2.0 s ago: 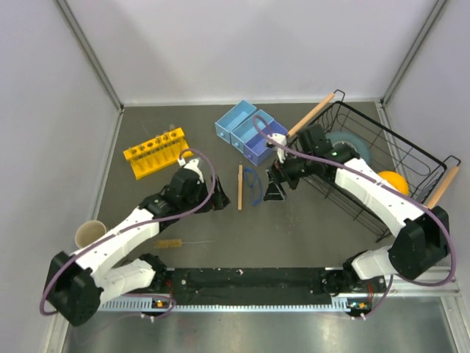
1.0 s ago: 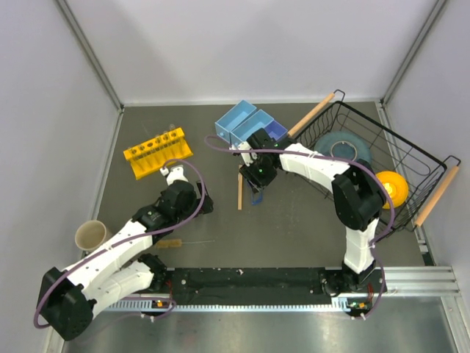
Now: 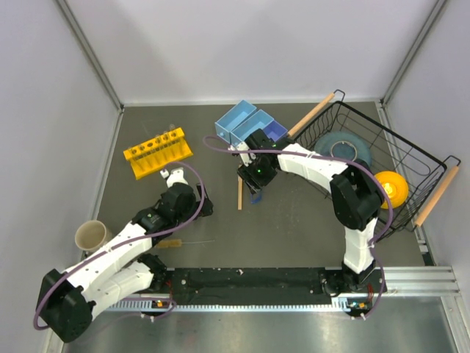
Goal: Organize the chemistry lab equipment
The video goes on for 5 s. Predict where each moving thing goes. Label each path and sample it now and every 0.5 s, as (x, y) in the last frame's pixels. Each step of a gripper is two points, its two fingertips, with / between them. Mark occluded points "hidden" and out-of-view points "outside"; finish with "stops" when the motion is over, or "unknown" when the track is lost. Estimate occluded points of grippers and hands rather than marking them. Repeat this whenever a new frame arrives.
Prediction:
blue safety glasses: (253, 185) (253, 185) (251, 185) (246, 174) (248, 153) (263, 141) (267, 140) (267, 140) (267, 140) hidden (267, 140)
robot's left gripper: (188, 210)/(211, 205) (189, 210)/(211, 204) (189, 210)/(211, 204) (187, 209)/(210, 204) (180, 208)/(203, 202) (176, 209)/(199, 203) (174, 208)/(197, 202) (174, 208)/(198, 202) (175, 205)/(198, 198) (169, 212)/(191, 204) (169, 212)/(191, 204)
robot's right gripper: (253, 193)/(261, 184) (254, 191)/(260, 185) (261, 184)/(262, 184) (257, 170)/(257, 170) (252, 137)/(252, 137) (261, 120)/(261, 120) (268, 125)/(268, 125) (272, 135)/(262, 123) (245, 152)/(248, 127) (236, 188)/(245, 176) (235, 190)/(242, 182)

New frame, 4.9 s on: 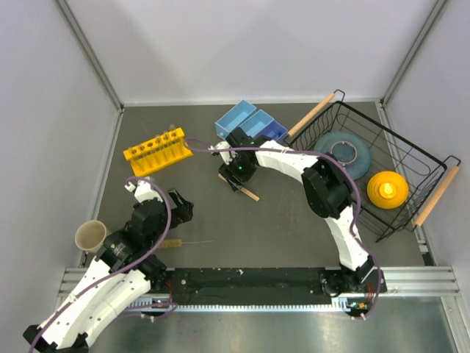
wooden test tube clamp: (239, 187) (240, 185) (247, 161) hidden (261, 111) (258, 115) hidden hidden (256, 126) stops
robot's left gripper: (169, 212)/(191, 204) (167, 212)/(190, 204) (166, 213)/(188, 204) (165, 213)/(187, 204) (165, 213)/(187, 204) (165, 213)/(187, 204) (168, 214)/(189, 205) (171, 218)/(192, 205) (177, 245)/(195, 226) (182, 251)/(193, 234) (190, 240)/(191, 239)
robot's right gripper: (235, 190)/(242, 181) (239, 185)/(239, 184) (246, 164)/(246, 163) (259, 115)/(259, 114) (256, 114)/(255, 113) (256, 122)/(254, 120) (257, 124)/(251, 116) (254, 153)/(255, 133) (252, 214)/(252, 199) (251, 217)/(250, 203) (251, 218)/(250, 204)

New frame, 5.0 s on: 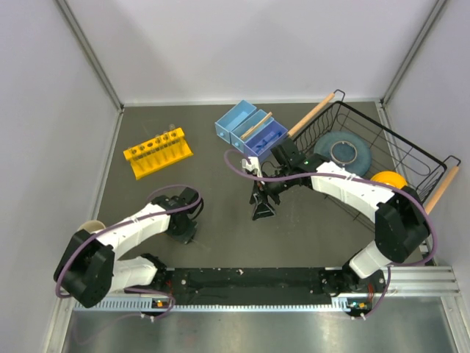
test tube brush with wire handle: (186, 235) (203, 222) (226, 190) (233, 182) (234, 180) (235, 168) (236, 167) (236, 164) (225, 152) (223, 120) (229, 109)
robot's left gripper: (190, 240)/(191, 239) (204, 225)/(204, 225) (229, 200)/(229, 200) (237, 190)/(237, 190) (231, 186)/(240, 192) (233, 185)/(239, 188) (233, 184)/(238, 186) (237, 187)/(237, 187) (222, 171)/(222, 171) (218, 136)/(218, 136) (225, 122)/(225, 122)
robot's right gripper: (251, 218)/(250, 204) (252, 217)/(251, 202) (239, 186)/(245, 173) (228, 166)/(234, 163) (226, 163)/(226, 163) (230, 151)/(230, 151) (233, 149)/(233, 149) (234, 148)/(234, 148) (238, 155)/(251, 148) (272, 158)/(282, 139) (277, 164)/(285, 147)

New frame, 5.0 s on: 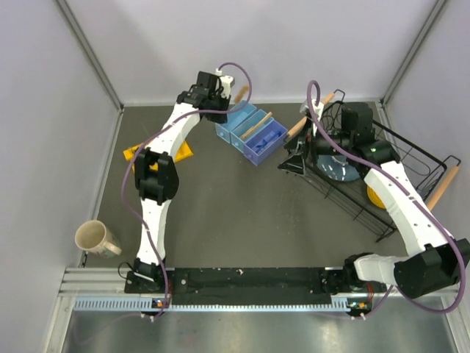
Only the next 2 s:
test tube brush with wire handle: (229, 108) (230, 120) (234, 124) stops
robot's left gripper: (225, 121)/(225, 121) (223, 132)/(225, 132) (210, 123)/(225, 126) (159, 111)/(187, 115) (137, 140)/(167, 144)
robot's right gripper: (277, 164)/(285, 147) (278, 164)/(285, 147) (282, 164)/(291, 146) (325, 127)/(352, 110) (345, 110)/(378, 104)

